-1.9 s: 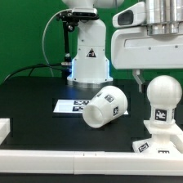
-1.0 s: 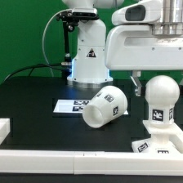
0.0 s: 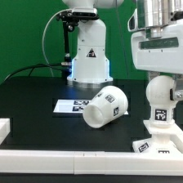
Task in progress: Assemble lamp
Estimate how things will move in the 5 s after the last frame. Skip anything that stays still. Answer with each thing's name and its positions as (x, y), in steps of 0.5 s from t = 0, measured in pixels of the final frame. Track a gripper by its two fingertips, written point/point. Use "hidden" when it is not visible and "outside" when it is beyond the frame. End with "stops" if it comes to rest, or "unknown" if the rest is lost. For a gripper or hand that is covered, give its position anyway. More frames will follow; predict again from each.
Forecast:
gripper: (159, 94)/(176, 98) (149, 94)/(176, 98) (144, 97)/(181, 98) (143, 99)/outside (148, 98)/(180, 101) (161, 97)/(176, 102) (164, 97)/(173, 103) (153, 97)/outside (148, 95)/outside (151, 95)/outside (152, 95)/(179, 99)

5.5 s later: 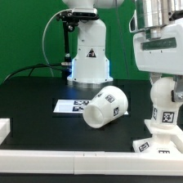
white lamp bulb: (166, 102) (164, 102) (164, 102) (165, 102) (164, 102) (162, 102) stops
gripper: (161, 96)/(178, 100) (151, 95)/outside (148, 97)/outside (149, 97)/outside (148, 96)/(181, 98) (149, 95)/(181, 98) (141, 70)/(181, 71) (130, 72)/(170, 72) (95, 64)/(132, 62) (77, 75)/(110, 72) (70, 81)/(98, 81)

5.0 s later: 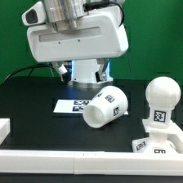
white lamp shade: (106, 106) (106, 106) (106, 106) (106, 106) (106, 106) (106, 106) (106, 106) (106, 106) (106, 106) (103, 106) (104, 99)
gripper: (70, 81)/(98, 81) (65, 91)/(88, 93) (61, 94)/(84, 96) (59, 96)/(81, 101) (66, 104)/(90, 109) (65, 106)/(88, 111) (63, 107)/(85, 112) (65, 108)/(87, 114) (65, 109)/(86, 116) (74, 110)/(92, 117) (84, 110)/(85, 110)

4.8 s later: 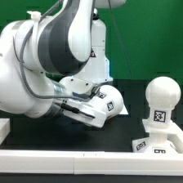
white lamp shade: (102, 105) (107, 89) (114, 78) (119, 66) (126, 47) (128, 34) (133, 35) (153, 48) (161, 65) (161, 83) (161, 101)
gripper: (79, 112)/(87, 115) (87, 93)/(88, 93) (94, 74)/(95, 74) (95, 50)/(97, 50) (104, 42)/(106, 42) (105, 17)/(107, 17) (109, 21)/(112, 21) (135, 32)/(138, 32) (140, 48)/(143, 48) (144, 61)/(147, 62) (147, 69)/(150, 69)

